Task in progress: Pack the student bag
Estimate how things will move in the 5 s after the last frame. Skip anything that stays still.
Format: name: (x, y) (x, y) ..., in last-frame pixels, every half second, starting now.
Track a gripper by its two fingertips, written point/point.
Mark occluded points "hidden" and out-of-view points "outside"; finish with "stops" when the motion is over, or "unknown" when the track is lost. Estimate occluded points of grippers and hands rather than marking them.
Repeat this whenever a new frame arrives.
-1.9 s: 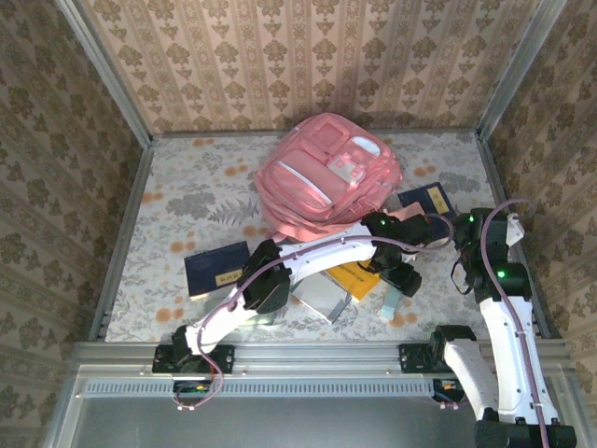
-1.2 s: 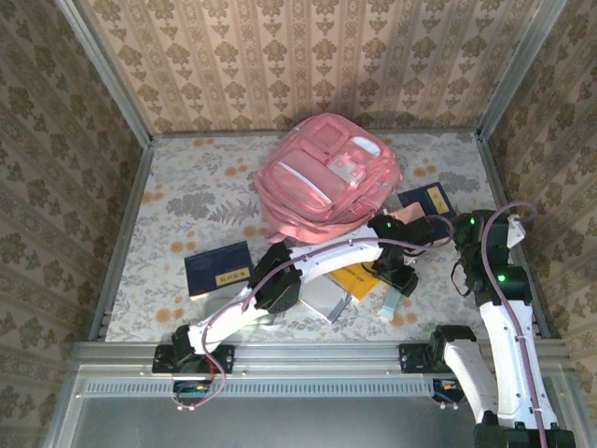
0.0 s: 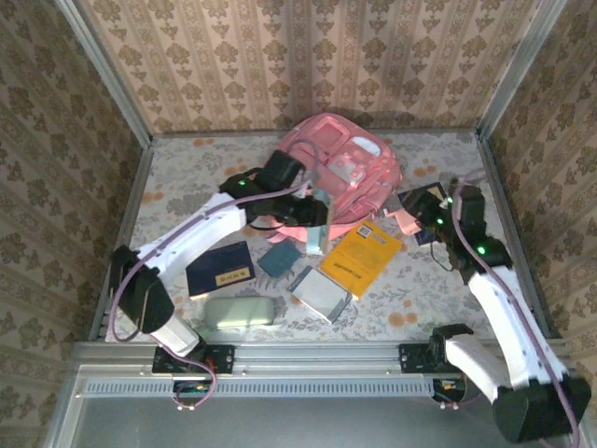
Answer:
pink backpack: (326, 177) (326, 177) (326, 177) (326, 178) (325, 180) (321, 181) (314, 174) (294, 163) (294, 162) (297, 159) (298, 159)
slim light blue box: (319, 222) (237, 204) (236, 205) (237, 207) (238, 210) (235, 210) (229, 190) (244, 167) hidden hidden hidden
robot's left gripper: (318, 222)/(327, 221) (237, 203)/(244, 198) (233, 205)/(240, 199) (235, 206)/(242, 200) (237, 214)/(243, 208) (235, 212)/(241, 205) (226, 191)/(232, 184) (247, 167)/(251, 160) (289, 153)/(291, 146) (321, 164)/(329, 142) (297, 163)/(307, 141)
robot's right gripper: (412, 197)/(429, 210) (324, 174)/(338, 174) (303, 183)/(315, 182) (297, 190)/(305, 190) (296, 198)/(303, 198) (298, 191)/(299, 191) (304, 136)/(304, 136) (299, 108)/(299, 109) (298, 106)/(299, 107) (296, 100)/(296, 101) (299, 104)/(299, 105)

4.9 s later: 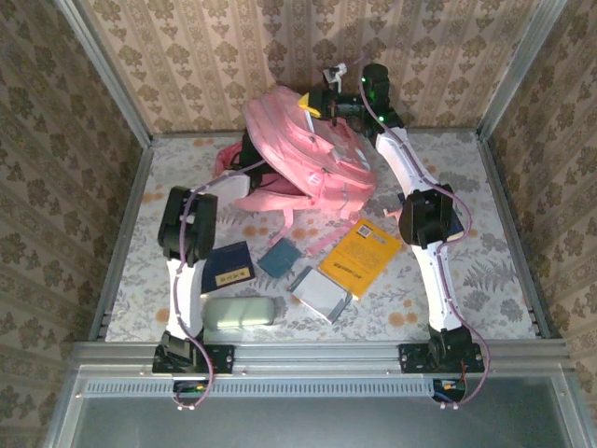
pink backpack: (298, 159) (298, 160) (299, 161) (304, 162) (308, 164) (310, 165) (313, 166) (315, 167) (315, 167) (314, 170) (300, 168)
pale green pencil case: (239, 312) (239, 312) (239, 312) (239, 312) (239, 312) (239, 311) (239, 310) (238, 309) (224, 261) (219, 199) (251, 175)
robot's left gripper: (306, 165)/(315, 143) (262, 165)/(274, 142) (230, 189)/(254, 170) (207, 249)/(233, 223) (209, 321)/(231, 287) (224, 329)/(237, 294) (231, 332)/(242, 298) (233, 322)/(240, 297) (219, 277)/(226, 251) (212, 209)/(221, 187) (248, 183)/(255, 165)
robot's right gripper: (298, 104)/(298, 104) (303, 109)/(303, 110) (306, 112)/(307, 112) (311, 114)/(311, 114) (318, 121)/(319, 121) (321, 124)/(321, 124) (318, 126)/(318, 126) (317, 126)/(318, 126) (319, 126)/(320, 126) (309, 126)/(309, 126) (298, 117)/(298, 117)

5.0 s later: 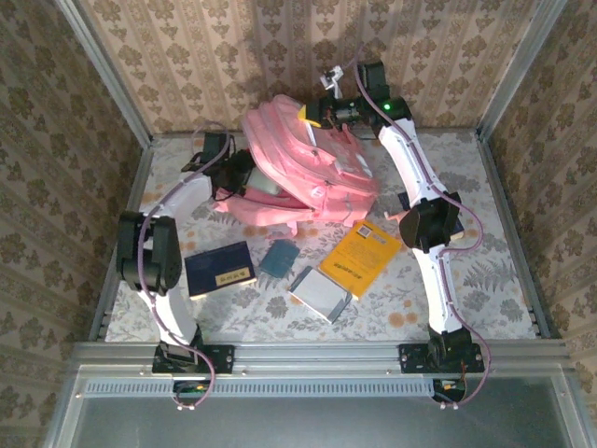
pink backpack: (300, 168) (296, 165) (294, 166) (296, 166) (298, 166) (290, 187) stops
robot's left gripper: (249, 183)/(256, 164) (292, 174)/(303, 149) (290, 176)/(301, 151) (272, 177)/(284, 152) (223, 183)/(242, 159) (208, 184)/(230, 163) (229, 186)/(256, 175) (274, 196)/(305, 196) (348, 193)/(373, 211) (402, 208)/(415, 234) (411, 208)/(423, 235)
robot's right gripper: (298, 117)/(298, 117) (297, 108)/(297, 108) (301, 110)/(301, 110) (305, 111)/(305, 111) (305, 115)/(305, 115) (280, 147)/(288, 146) (306, 148)/(326, 141) (372, 175)/(392, 166) (430, 214)/(446, 227) (442, 236)/(456, 253) (449, 243)/(465, 261)

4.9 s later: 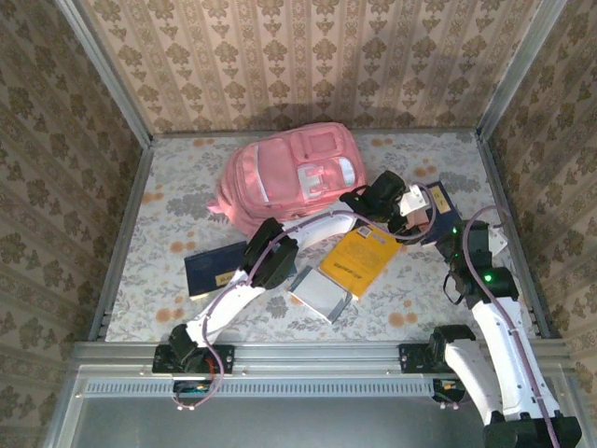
small pink pouch: (410, 220) (410, 219) (410, 217) (382, 189) (334, 155) (285, 172) (237, 190) (198, 205) (199, 206) (204, 204) (227, 194)
robot's left gripper: (410, 208)/(422, 235) (409, 211)/(421, 236) (410, 213)/(419, 228) (393, 179)/(408, 191) (314, 151)/(332, 150) (203, 179)/(219, 166) (184, 199)/(202, 184) (186, 199)/(204, 184) (187, 201)/(204, 186) (188, 201)/(204, 184) (227, 190)/(239, 174)
robot's right gripper: (450, 241)/(466, 259) (445, 243)/(460, 260) (443, 242)/(459, 259) (444, 219)/(457, 235) (387, 190)/(404, 199) (287, 187)/(300, 188) (253, 175)/(266, 178) (252, 188)/(258, 189) (260, 184)/(260, 184) (283, 146)/(283, 146) (284, 145)/(284, 145)

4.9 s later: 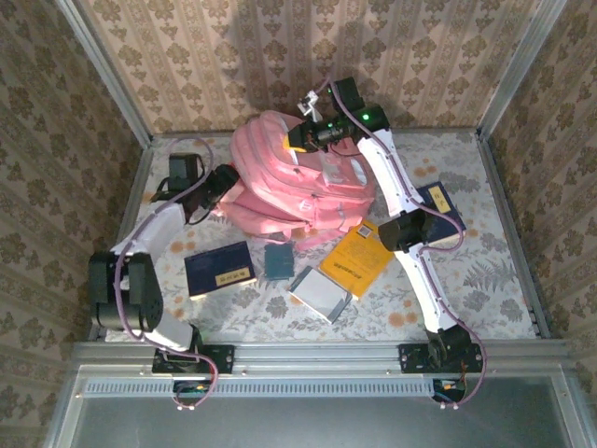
pink backpack: (296, 177) (296, 174) (296, 171) (297, 170) (295, 177) (288, 191) (296, 190) (304, 188) (312, 185) (319, 180) (327, 174)
robot's left gripper: (222, 192)/(235, 177) (279, 182)/(287, 167) (306, 182)/(316, 161) (285, 172)/(298, 152) (239, 184)/(257, 162) (208, 211)/(233, 190) (208, 217)/(233, 196) (230, 219)/(255, 201) (253, 201)/(279, 187) (259, 214)/(286, 202) (243, 240)/(269, 225)
robot's right gripper: (283, 146)/(283, 147) (285, 135)/(286, 135) (289, 132)/(289, 132) (296, 129)/(296, 129) (297, 139)/(297, 140) (285, 153)/(291, 152) (312, 148)/(327, 144) (345, 145)/(364, 138) (371, 200)/(387, 193) (366, 206)/(387, 199) (311, 250)/(324, 242)

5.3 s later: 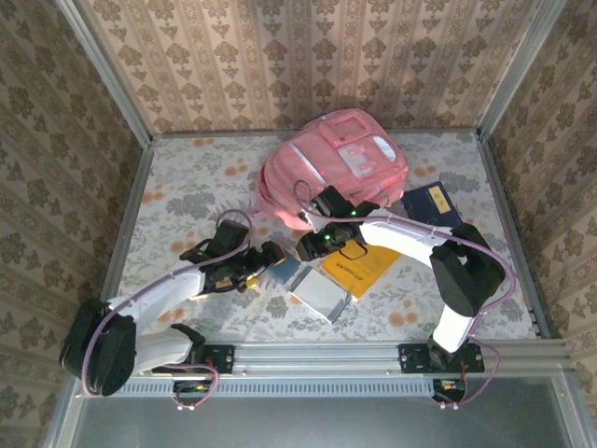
teal wallet: (279, 265) (279, 264) (282, 262) (282, 263) (280, 262) (275, 254) (271, 247) (263, 240) (259, 238) (257, 236) (255, 234)
navy book with yellow label: (221, 272) (221, 269) (223, 264) (224, 261) stops
robot's left gripper: (258, 279)/(281, 259) (259, 273)/(282, 254) (267, 258)/(283, 244) (270, 257)/(285, 243) (273, 256)/(278, 252) (275, 254)/(280, 250) (279, 251)/(281, 249) (251, 230)/(252, 229) (249, 229)/(250, 228) (248, 227)/(249, 226) (245, 225)/(246, 224)
robot's right gripper: (300, 255)/(312, 251) (297, 257)/(307, 254) (294, 261)/(300, 259) (295, 264)/(297, 263) (295, 264)/(297, 263) (296, 263)/(297, 263) (298, 259)/(305, 257) (301, 193)/(314, 191) (306, 155)/(319, 156) (297, 166)/(307, 168) (303, 173)/(304, 173)

